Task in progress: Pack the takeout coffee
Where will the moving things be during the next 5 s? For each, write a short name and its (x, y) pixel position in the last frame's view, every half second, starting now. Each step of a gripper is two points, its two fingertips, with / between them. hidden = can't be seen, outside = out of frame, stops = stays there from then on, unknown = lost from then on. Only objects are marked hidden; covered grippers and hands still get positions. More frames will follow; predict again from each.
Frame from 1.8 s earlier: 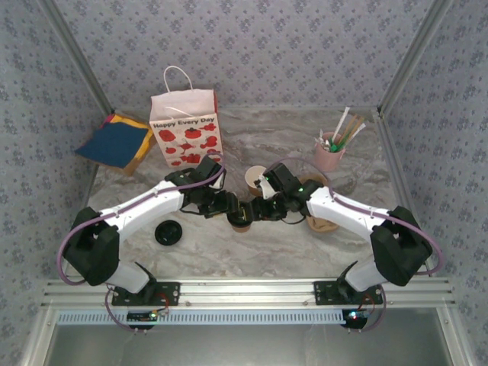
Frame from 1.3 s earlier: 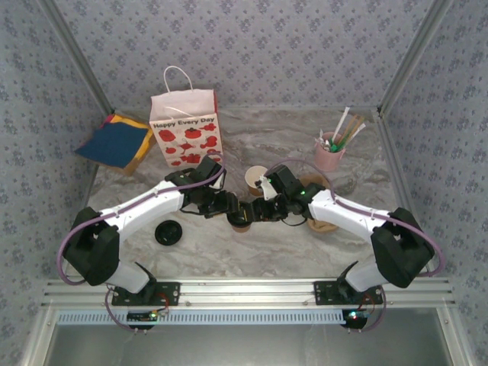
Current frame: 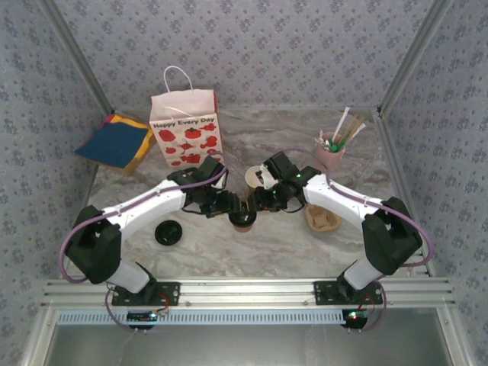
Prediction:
robot's left gripper: (224, 214)/(236, 211) (224, 214)/(237, 211) (223, 214)/(236, 211) (222, 211)/(238, 208) (222, 224)/(237, 222) (224, 223)/(238, 221) (223, 220)/(238, 217) (225, 223)/(238, 220) (223, 221)/(237, 218) (223, 214)/(239, 211) (208, 194)/(231, 187)
robot's right gripper: (250, 209)/(257, 210) (251, 211)/(256, 211) (250, 210)/(260, 211) (247, 212)/(259, 213) (249, 216)/(259, 216) (249, 216)/(258, 216) (248, 215)/(257, 215) (248, 215)/(257, 216) (248, 215)/(257, 215) (247, 211)/(259, 211) (247, 195)/(270, 194)

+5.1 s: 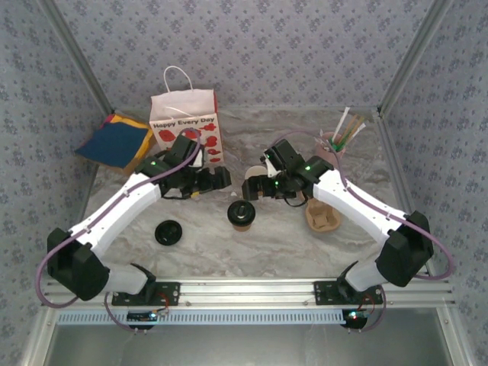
red and white paper bag: (187, 128) (187, 128) (187, 128) (187, 128) (187, 128) (187, 128) (187, 128) (187, 128) (190, 126) (197, 127) (205, 143)
robot's left gripper: (202, 191)/(227, 183) (182, 181)/(207, 171) (170, 173)/(193, 161) (184, 168)/(207, 157) (203, 144)/(226, 138) (194, 123)/(213, 112) (209, 134)/(224, 118) (194, 135)/(205, 117) (199, 127)/(207, 114) (200, 126)/(200, 125) (192, 156)/(193, 156)
robot's right gripper: (247, 194)/(273, 193) (251, 185)/(279, 183) (248, 183)/(278, 180) (272, 184)/(302, 185) (309, 192)/(334, 202) (304, 191)/(328, 200) (304, 195)/(328, 204) stops

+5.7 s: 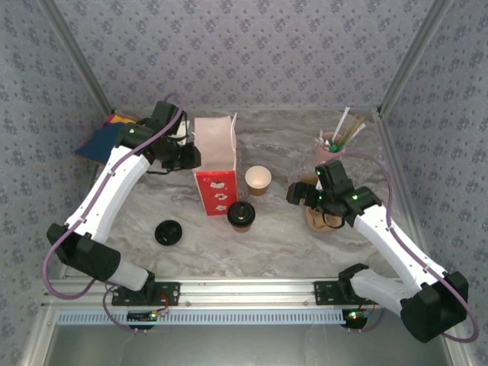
red and white paper bag: (216, 164) (216, 164) (216, 164) (213, 160) (207, 158) stops
robot's left gripper: (191, 164)/(197, 163) (186, 161)/(203, 158) (189, 157)/(197, 155) (189, 145)/(194, 145) (183, 140)/(192, 137) (165, 144)/(195, 135) (175, 161)/(207, 155) (247, 175)/(274, 178) (265, 178)/(292, 184) stops
robot's right gripper: (292, 195)/(317, 203) (293, 197)/(319, 205) (294, 197)/(320, 205) (294, 197)/(320, 205) (294, 197)/(321, 205) (304, 197)/(330, 208) (326, 210)/(345, 225) (329, 215)/(341, 229) (329, 212)/(340, 225) (329, 213)/(338, 224) (328, 212)/(334, 220)

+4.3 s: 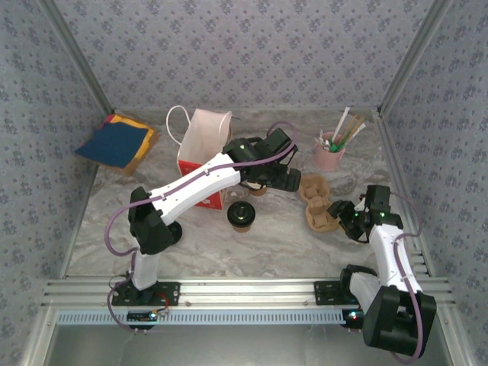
cardboard cup carrier: (318, 202) (316, 201) (313, 198) (313, 198) (312, 198) (312, 198) (312, 197) (311, 196) (313, 194) (312, 184) (312, 174)
robot's left gripper: (265, 179)/(292, 184) (265, 179)/(292, 184) (270, 182)/(288, 186) (289, 175)/(301, 179) (289, 173)/(300, 176) (292, 177)/(299, 179) (293, 178)/(300, 180) (293, 178)/(300, 180) (289, 163)/(299, 166) (285, 148)/(296, 149) (274, 137)/(286, 137)
robot's right gripper: (329, 212)/(339, 225) (328, 213)/(336, 223) (327, 211)/(333, 219) (327, 214)/(334, 222) (327, 214)/(333, 222) (326, 213)/(331, 220) (324, 212)/(328, 219) (324, 215)/(326, 217) (325, 212)/(325, 212) (326, 207)/(326, 207) (324, 197)/(324, 197)

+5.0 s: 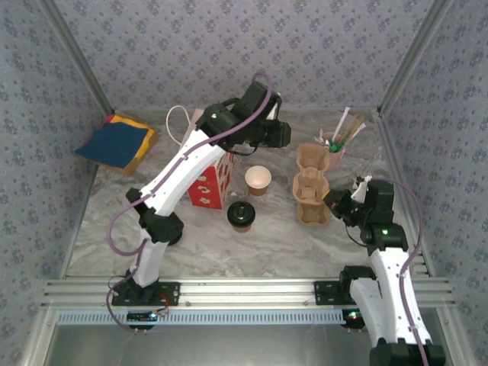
cardboard cup carrier: (312, 174) (306, 161) (300, 149) (302, 146) (303, 147) (294, 142) (263, 136) (222, 131) (190, 126) (196, 125) (201, 135)
robot's left gripper: (273, 137)/(285, 137) (268, 163)/(280, 161) (278, 164)/(289, 162) (285, 167)/(293, 165) (289, 164)/(292, 163) (284, 161)/(285, 161) (247, 140)/(248, 140) (189, 139)/(190, 139) (176, 146)/(178, 146) (183, 138)/(184, 138) (184, 147)/(186, 147)
robot's right gripper: (324, 197)/(324, 197) (318, 174)/(318, 174) (314, 174)/(314, 174) (315, 173)/(315, 173) (316, 173)/(317, 173) (312, 163)/(331, 177) (308, 156)/(328, 171) (288, 152)/(310, 164) (282, 154)/(304, 166) (282, 161)/(305, 173) (283, 164)/(305, 176)

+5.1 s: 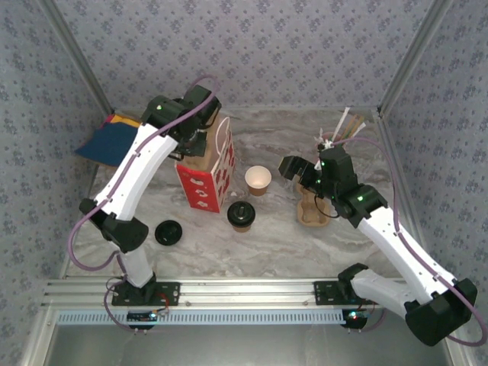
cardboard cup carrier: (202, 138) (204, 143) (206, 147) (207, 152) (207, 154) (210, 157) (212, 159) (213, 159) (214, 160) (211, 161) (204, 160)
robot's left gripper: (186, 148)/(187, 148) (188, 153)/(190, 153) (191, 158)/(192, 159) (195, 162)/(196, 163) (195, 168)/(197, 168) (199, 173)/(201, 173) (201, 175)/(203, 175) (201, 176)/(203, 176) (203, 177)/(206, 176) (198, 178)/(209, 176) (192, 176)/(208, 173)

